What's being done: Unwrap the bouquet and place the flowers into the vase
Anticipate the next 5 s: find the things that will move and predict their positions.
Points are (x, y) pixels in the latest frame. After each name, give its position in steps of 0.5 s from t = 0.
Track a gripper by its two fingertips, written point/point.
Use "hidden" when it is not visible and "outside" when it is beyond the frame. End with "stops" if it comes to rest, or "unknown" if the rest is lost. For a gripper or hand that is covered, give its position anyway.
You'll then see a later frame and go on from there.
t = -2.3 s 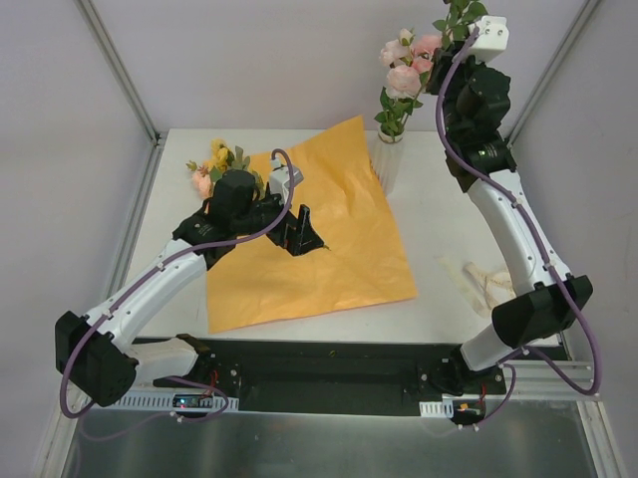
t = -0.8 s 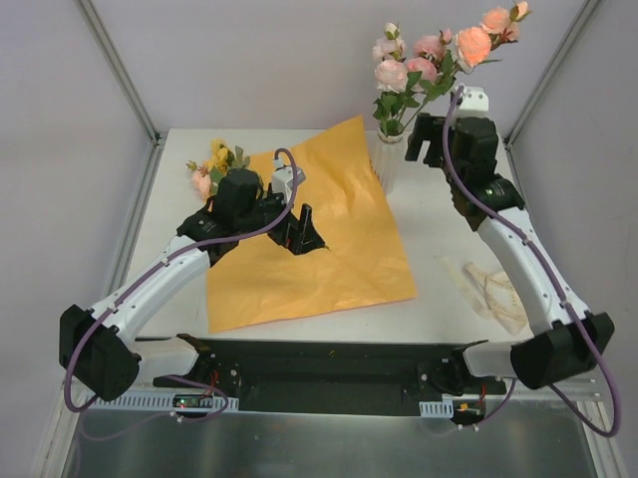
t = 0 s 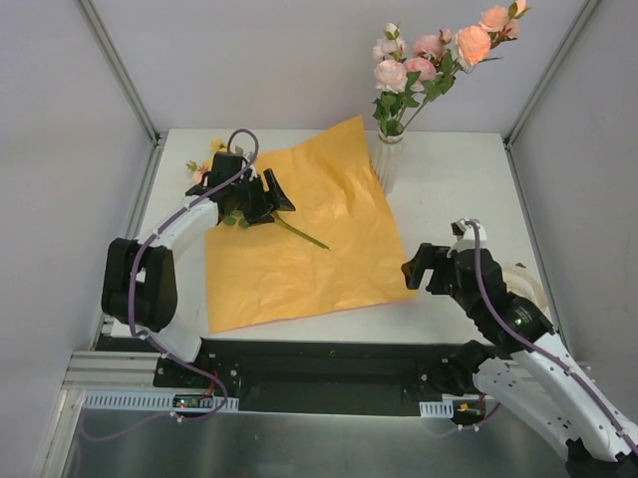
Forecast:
yellow rose stem: (249, 183) (249, 183) (249, 183) (248, 182) (250, 161) (282, 137) (332, 156) (339, 159) (331, 153) (391, 87) (413, 54)
robot's left gripper: (275, 218)/(294, 208) (276, 221)/(289, 205) (277, 217)/(285, 208) (278, 219)/(283, 212) (280, 201)/(281, 200) (292, 177)/(293, 176) (322, 228)/(323, 229) (326, 232)/(326, 233) (323, 229)/(326, 233) (298, 215)/(314, 224) (297, 217)/(313, 226)
robot's right gripper: (404, 266)/(437, 267) (432, 274)/(466, 280) (445, 277)/(478, 285) (444, 277)/(478, 286) (441, 277)/(475, 286) (399, 261)/(432, 260) (341, 216)/(367, 204) (319, 204)/(341, 195) (329, 192)/(329, 192) (388, 121)/(388, 121) (415, 54)/(415, 54)

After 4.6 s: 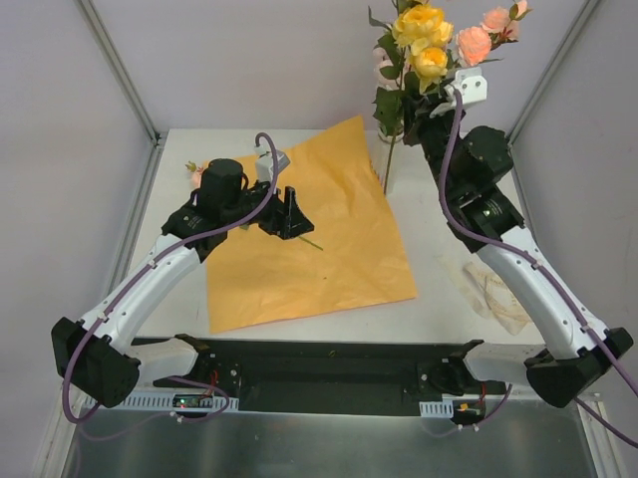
yellow rose stem: (409, 70) (414, 48) (414, 47) (410, 62) (408, 73) (407, 90) (408, 97) stops
robot's left gripper: (298, 215)/(313, 225) (297, 217)/(313, 226) (298, 219)/(314, 227) (299, 219)/(315, 227) (299, 220)/(315, 228) (295, 217)/(311, 223) (284, 211)/(301, 213) (265, 226)/(280, 216) (262, 241)/(271, 230) (261, 224)/(265, 217) (263, 216)/(266, 212)
robot's right gripper: (406, 92)/(406, 92) (416, 44)/(416, 44) (421, 32)/(421, 32) (408, 72)/(408, 72) (407, 97)/(407, 97) (391, 119)/(424, 118) (387, 193)/(422, 192) (368, 289)/(398, 285) (401, 283)/(431, 281) (443, 287)/(472, 291) (443, 289)/(472, 294)

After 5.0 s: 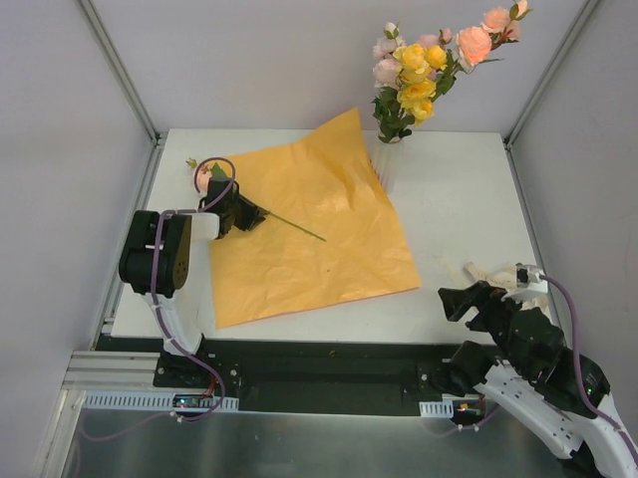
pale peach rose stem with bud: (241, 196) (242, 194) (243, 184) (224, 133) (293, 148) (328, 161) (330, 162) (333, 162) (353, 132) (371, 64) (363, 55)
robot's left gripper: (263, 216)/(266, 211) (265, 210)/(268, 204) (268, 206)/(269, 205) (259, 162)/(260, 162) (321, 204)/(322, 205) (326, 221)/(327, 222) (328, 223)/(328, 224) (328, 224)/(328, 225) (319, 218)/(327, 237) (302, 207)/(319, 226) (302, 208)/(318, 227)
robot's right gripper: (443, 289)/(472, 294) (441, 289)/(471, 295) (440, 289)/(470, 295) (426, 279)/(461, 281) (364, 231)/(395, 217) (323, 211)/(343, 203) (317, 199)/(329, 195) (321, 198)/(321, 198) (347, 164)/(347, 164) (372, 77)/(372, 77) (359, 67)/(359, 67)

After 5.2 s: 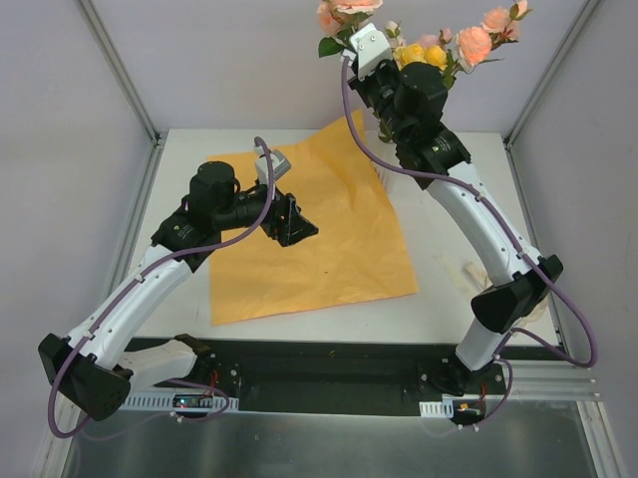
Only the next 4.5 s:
yellow rose stem: (409, 98) (409, 98) (409, 98) (409, 98) (410, 98) (414, 98) (414, 98) (417, 99) (421, 100) (423, 100)
pale peach rose stem with bud: (359, 53) (361, 55) (366, 59) (370, 61) (375, 63) (380, 62) (383, 69) (385, 76) (386, 84) (383, 96)
robot's right gripper: (362, 59)/(362, 59) (365, 58)/(365, 58) (366, 71)/(366, 71) (375, 74)/(375, 74) (377, 72)/(377, 72) (379, 70)/(379, 70) (379, 82)/(379, 82) (386, 90)/(386, 90) (387, 100)/(387, 100) (381, 110)/(389, 108)

